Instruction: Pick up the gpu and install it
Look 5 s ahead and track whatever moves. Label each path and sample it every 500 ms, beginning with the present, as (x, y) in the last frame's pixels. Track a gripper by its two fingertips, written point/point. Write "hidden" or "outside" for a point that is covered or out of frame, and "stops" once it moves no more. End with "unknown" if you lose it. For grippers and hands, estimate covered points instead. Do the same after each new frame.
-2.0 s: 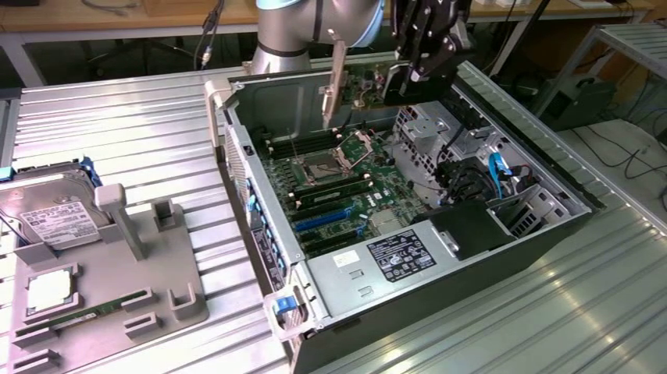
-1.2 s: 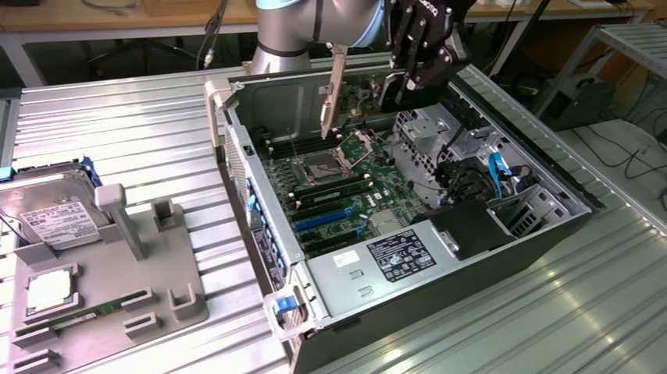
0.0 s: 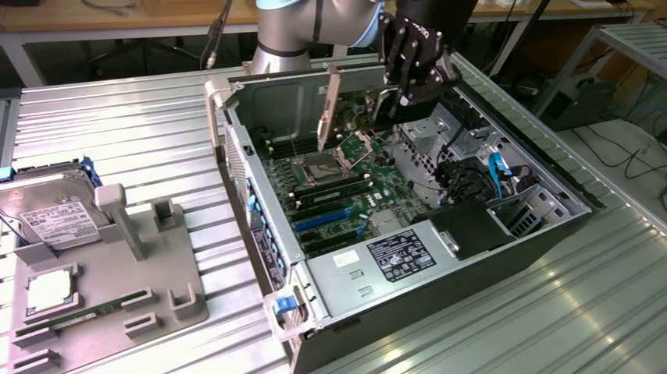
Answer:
graphics card with black heatsink: (375, 110) (373, 113) (371, 116) (369, 119) (364, 123) (355, 129) (350, 135) (349, 141) (348, 145) (347, 148) (346, 151)
gripper: (389, 102)/(396, 111) (384, 108)/(391, 117) (382, 112)/(389, 121) (380, 111)/(387, 121) (378, 114)/(384, 123) (368, 119)/(375, 128) (360, 126)/(366, 135) (360, 132)/(366, 142) (358, 138)/(364, 148) (356, 142)/(362, 152) (355, 145)/(361, 155)

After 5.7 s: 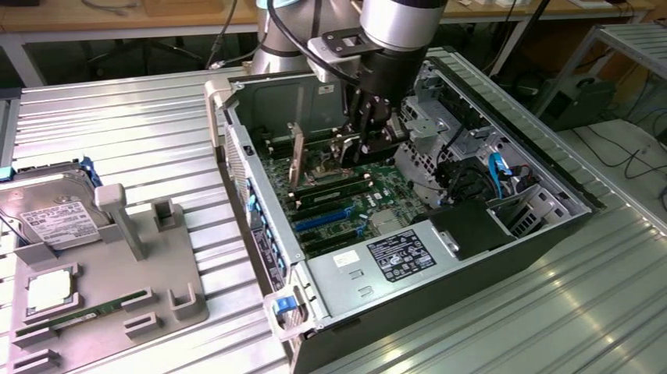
graphics card with black heatsink: (345, 156) (344, 161) (343, 165) (341, 170) (340, 174) (337, 179) (335, 184) (332, 188) (329, 192) (325, 199) (321, 206)
gripper: (354, 148)/(360, 157) (355, 152)/(361, 162) (354, 155)/(360, 165) (351, 160)/(357, 169) (352, 164)/(358, 174) (348, 168)/(354, 178) (344, 174)/(349, 184) (342, 180)/(347, 189) (340, 182)/(345, 192) (339, 184)/(344, 194) (331, 199)/(336, 209)

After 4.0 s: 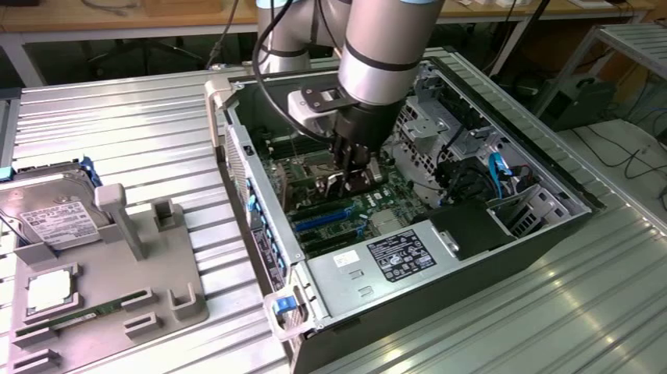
graphics card with black heatsink: (329, 192) (325, 199) (321, 206) stops
gripper: (340, 182)/(345, 192) (339, 184)/(344, 194) (331, 199)/(336, 209) stops

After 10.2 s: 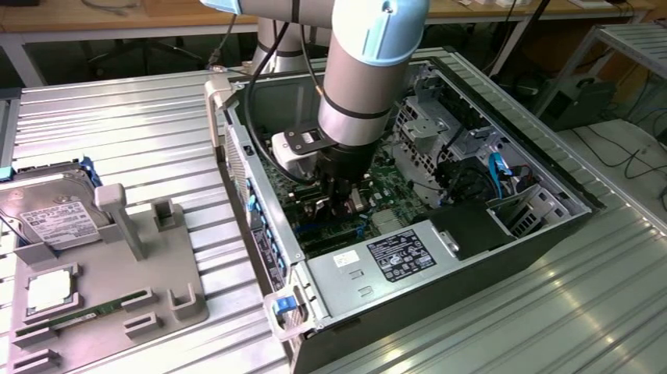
gripper: (325, 206)/(330, 216) (325, 207)/(330, 216) (325, 208)/(330, 218) (325, 208)/(329, 217) (325, 208)/(329, 217) (323, 205)/(330, 218) (324, 200)/(331, 213) (325, 191)/(333, 204) (326, 185)/(334, 199) (327, 179)/(335, 193) (327, 179)/(335, 193)

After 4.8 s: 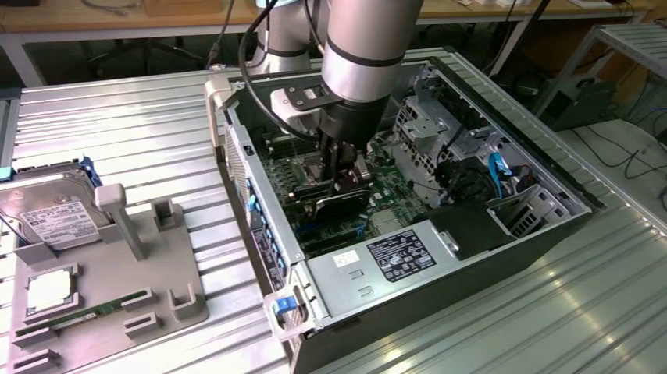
gripper: (327, 179)/(335, 193) (328, 181)/(334, 191) (331, 185)/(331, 186) (331, 186)/(331, 186) (331, 186)/(331, 186) (331, 186)/(331, 186) (324, 189)/(324, 189) (316, 192)/(317, 192) (309, 195)/(309, 195) (306, 198)/(306, 198) (303, 199)/(303, 199)

